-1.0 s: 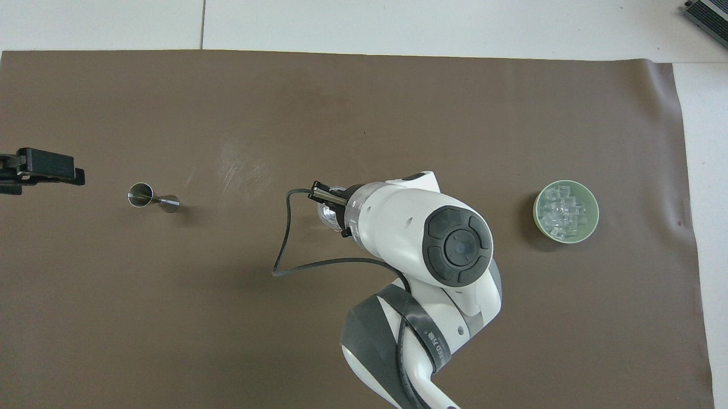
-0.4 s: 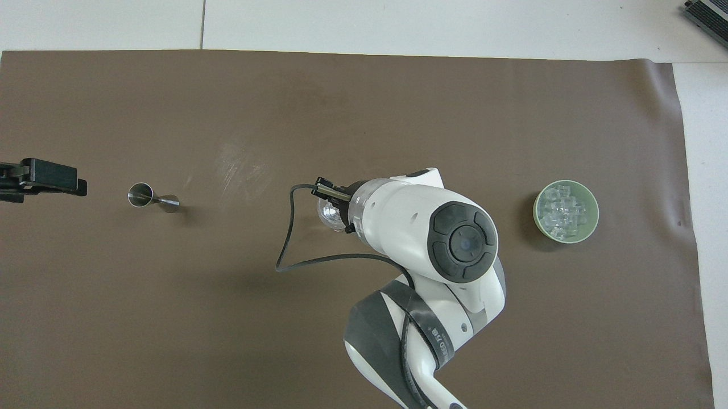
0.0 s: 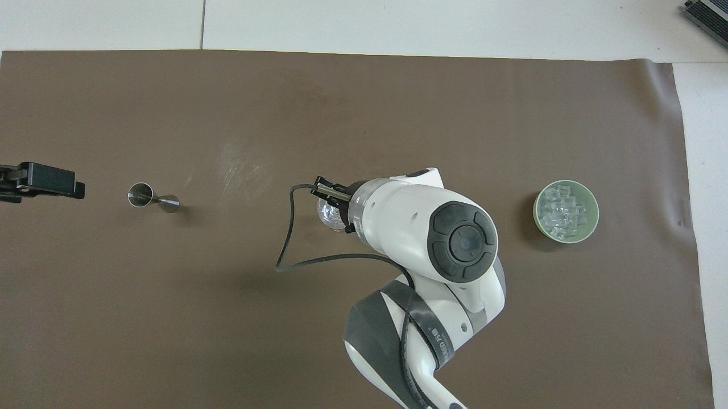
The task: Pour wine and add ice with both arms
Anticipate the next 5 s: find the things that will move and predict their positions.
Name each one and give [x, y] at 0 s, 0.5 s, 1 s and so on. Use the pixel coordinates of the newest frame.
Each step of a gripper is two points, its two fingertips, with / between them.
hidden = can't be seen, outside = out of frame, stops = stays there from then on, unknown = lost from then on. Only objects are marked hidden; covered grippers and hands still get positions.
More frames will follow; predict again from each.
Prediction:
robot's left gripper: [77, 190]/[18, 195] [75, 190]/[15, 195] [75, 190]/[15, 195] [75, 190]/[15, 195] [75, 190]/[15, 195] [75, 190]/[15, 195] [75, 190]/[15, 195] [75, 190]/[16, 195] [64, 187]/outside [45, 197]/outside unknown
robot's right gripper: [352, 203]/[320, 189] [393, 188]/[346, 170] [487, 175]/[436, 157] [583, 182]/[526, 167] [668, 193]/[605, 181] [707, 198]/[641, 185] [708, 206]/[642, 194] [713, 208]/[647, 197] stops

